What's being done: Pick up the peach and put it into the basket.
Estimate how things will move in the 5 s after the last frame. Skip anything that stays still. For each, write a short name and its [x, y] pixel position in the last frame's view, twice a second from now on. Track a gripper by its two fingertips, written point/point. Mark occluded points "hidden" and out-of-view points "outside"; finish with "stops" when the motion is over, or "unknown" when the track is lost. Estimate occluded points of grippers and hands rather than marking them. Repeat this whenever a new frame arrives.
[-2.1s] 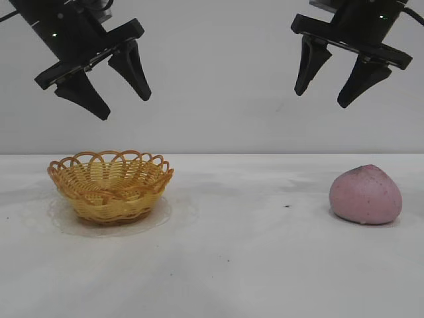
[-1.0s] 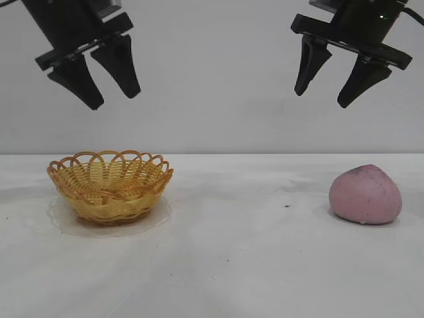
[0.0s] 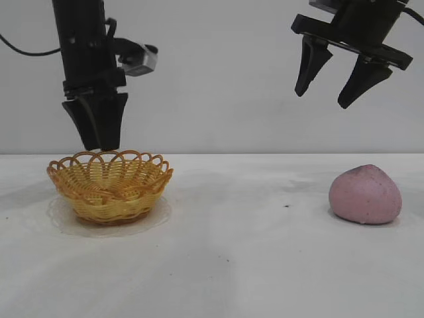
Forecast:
yellow wicker basket: [110, 187] [120, 184] [153, 148] [190, 122] [210, 160] [213, 190] stops
left gripper: [92, 149]/[110, 150] [95, 167]/[109, 170] [108, 139]/[117, 139] [128, 127]/[137, 121] [143, 176]/[150, 168] [140, 194]/[167, 171] [127, 189]/[176, 151] [76, 146]/[123, 130] [23, 115]/[62, 122] outside outside

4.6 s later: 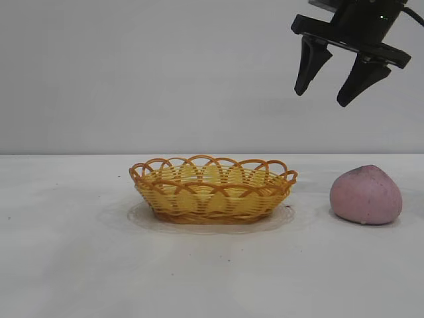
pink peach: [366, 195] [366, 195] [366, 195] [366, 195] [366, 195] [363, 190] [355, 176] [348, 161] [258, 117] [223, 161] [224, 179]
right gripper: [298, 95]/[343, 106] [299, 95]/[343, 106] [300, 96]/[344, 107] [303, 90]/[346, 100] [320, 83]/[361, 92] [347, 91]/[381, 99] [345, 116]/[369, 119] [344, 141]/[356, 138] [258, 103]/[269, 100] [209, 122]/[239, 128] [217, 114]/[267, 123]

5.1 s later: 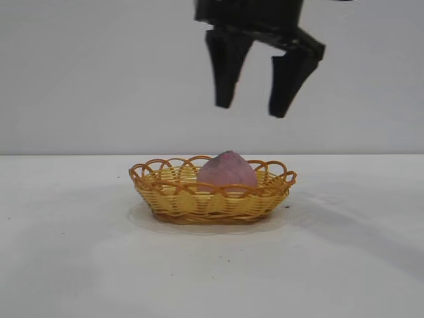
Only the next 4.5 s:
right gripper: [223, 107]/[277, 117] [329, 104]/[383, 107] outside outside outside outside outside outside outside outside

